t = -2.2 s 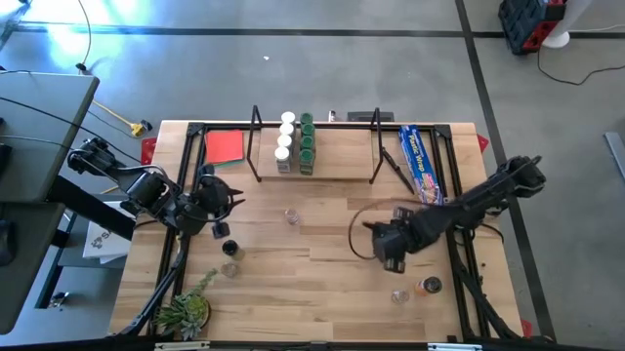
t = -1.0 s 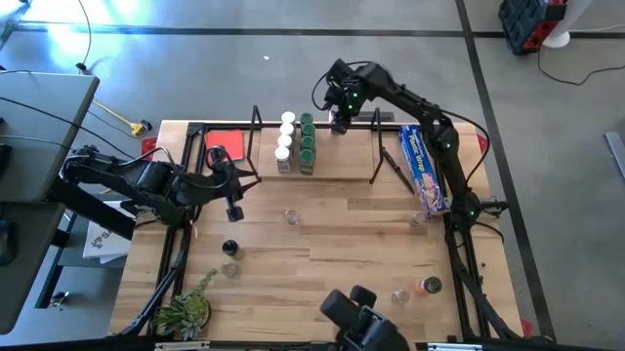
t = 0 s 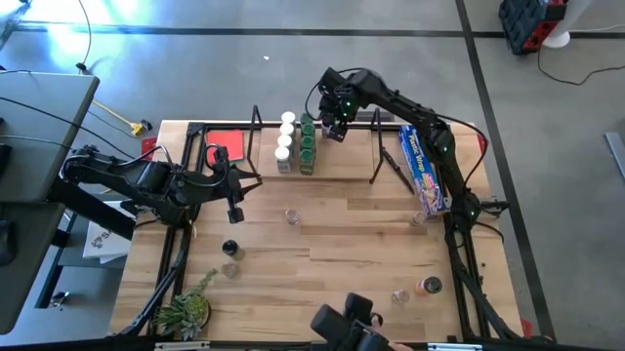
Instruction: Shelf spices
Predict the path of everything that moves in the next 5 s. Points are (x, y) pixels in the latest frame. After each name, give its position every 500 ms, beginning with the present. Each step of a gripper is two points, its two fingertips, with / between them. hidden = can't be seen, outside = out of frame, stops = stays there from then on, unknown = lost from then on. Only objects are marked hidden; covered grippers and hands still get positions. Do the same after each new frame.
black-lidded jar of brown spice: (233, 251) (233, 251) (233, 251) (233, 251) (233, 251) (235, 250) (243, 247) (251, 244) (260, 243) (270, 242) (279, 241)
robot's left gripper: (261, 175)/(262, 182) (259, 176)/(261, 183) (254, 177)/(256, 184) (258, 190)/(260, 197) (254, 215)/(256, 221) (236, 253)/(236, 259) (215, 251)/(218, 259) (236, 241)/(237, 250) (254, 237)/(255, 245) (268, 240)/(269, 247) (272, 243)/(273, 250)
robot's right gripper: (334, 134)/(340, 121) (334, 136)/(336, 123) (351, 169)/(355, 153) (351, 214)/(357, 199) (334, 242)/(339, 226) (329, 240)/(334, 224) (327, 239)/(332, 223) (327, 242)/(331, 226) (315, 249)/(318, 232) (283, 252)/(285, 235) (277, 248)/(279, 231)

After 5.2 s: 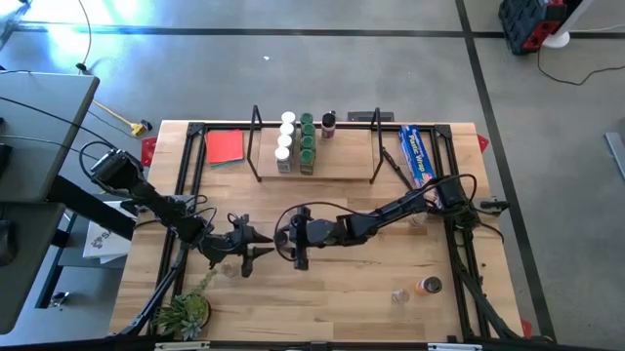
black-lidded jar of brown spice: (283, 241) (304, 203) (324, 166) (330, 148) (329, 146) (329, 146) (328, 147) (328, 147) (328, 146) (328, 143) (328, 140)
robot's left gripper: (273, 242)/(274, 249) (275, 244)/(276, 251) (275, 243)/(276, 250) (278, 230)/(280, 237) stops
robot's right gripper: (277, 248)/(278, 232) (287, 238)/(289, 225) (326, 165)/(332, 155) (323, 146)/(329, 138) (323, 145)/(330, 135) (322, 142)/(331, 129) (329, 159)/(337, 145) (321, 189)/(325, 179) (325, 162)/(326, 162) (327, 151)/(328, 151) (326, 148)/(326, 148)

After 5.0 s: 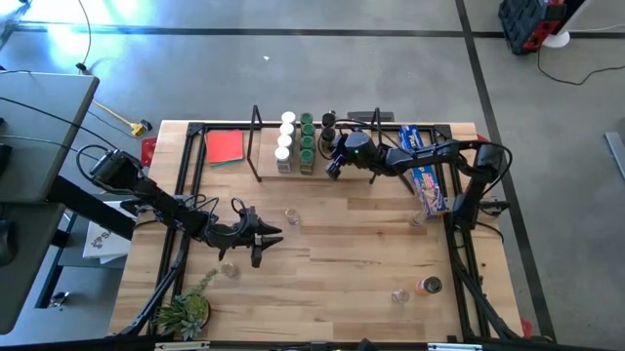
black-lidded jar of orange spice: (428, 287) (428, 287) (428, 287) hidden hidden hidden (425, 231) (419, 224) (413, 220) hidden hidden
small clear cup: (417, 220) hidden hidden hidden (417, 220) (417, 215) (418, 208) (419, 206) (419, 206) hidden hidden
robot's left gripper: (282, 232)/(283, 239) (282, 232)/(283, 239) (282, 231)/(283, 238) (282, 230)/(283, 237) (282, 233)/(283, 241) (282, 236)/(283, 243) (282, 235)/(283, 242) (282, 235)/(283, 242) (284, 235)/(285, 242) (295, 235)/(296, 244) (294, 239)/(294, 247)
robot's right gripper: (326, 148)/(326, 148) (341, 190)/(341, 190) (397, 251)/(396, 244) (435, 286)/(434, 264) (436, 294)/(435, 271) (435, 291)/(434, 269) (438, 288)/(437, 266) (432, 256)/(443, 242) (419, 252)/(423, 247) (396, 249)/(396, 245) (405, 238)/(395, 223)

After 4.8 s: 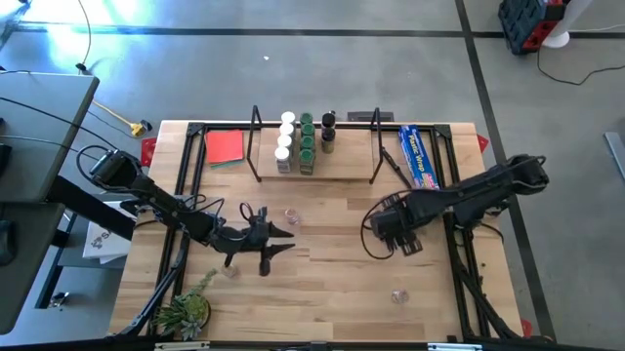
black-lidded jar of orange spice: hidden hidden hidden (338, 226) (332, 229) (326, 231) (321, 232) (320, 229) (326, 176) (330, 150) (330, 151)
robot's right gripper: (396, 237)/(391, 224) (400, 244)/(391, 231) (358, 237)/(358, 225) (329, 229)/(331, 217) (314, 233)/(317, 218) (316, 237)/(319, 220) (315, 240)/(317, 221) (314, 234)/(316, 222) (314, 172)/(319, 161) (319, 153)/(325, 142) (318, 149)/(325, 136)

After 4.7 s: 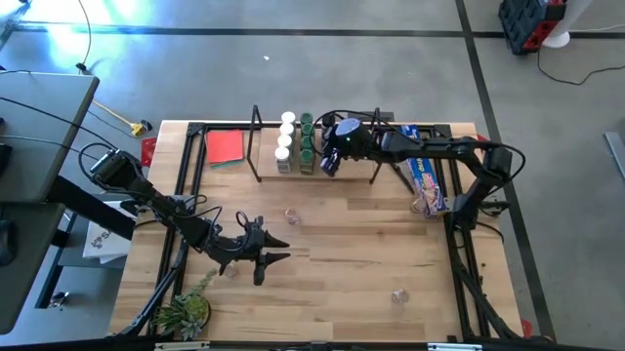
small clear cup: (292, 216) (292, 216) (292, 216) (292, 216) (292, 216) (292, 216) (292, 216) (292, 214) (306, 200) (364, 153) (392, 194)
robot's left gripper: (290, 247)/(290, 255) (290, 247)/(290, 255) (290, 246)/(290, 254) (288, 248)/(289, 256) (287, 235)/(289, 243) (260, 238)/(264, 243) (259, 238)/(263, 243) (261, 234)/(265, 239) (264, 232)/(268, 237) (270, 230)/(273, 236) (271, 231)/(274, 237)
robot's right gripper: (318, 153)/(325, 141) (321, 159)/(327, 147) (326, 169)/(328, 164) (333, 189)/(335, 185) (362, 237)/(362, 232) (311, 243)/(311, 237) (284, 223)/(285, 206) (286, 218)/(288, 204) (291, 214)/(292, 209) (342, 148)/(343, 148) (357, 174)/(357, 174)

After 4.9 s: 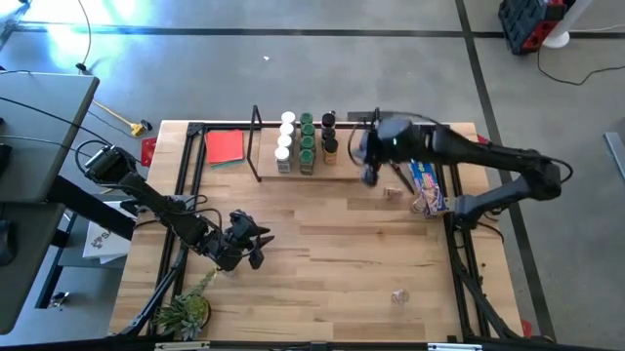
robot's left gripper: (271, 231)/(274, 237) (270, 225)/(274, 232) (274, 231)/(278, 238) (279, 239)/(282, 246) (280, 241)/(283, 248) (281, 246)/(284, 253) stops
robot's right gripper: (350, 154)/(350, 154) (408, 197)/(408, 196) (417, 204)/(423, 193) (403, 212)/(407, 199) (396, 215)/(400, 202) (382, 233)/(383, 219) (371, 244)/(366, 229) (361, 217)/(353, 205) (359, 217)/(354, 210) (350, 227)/(350, 227) (351, 226)/(351, 226)

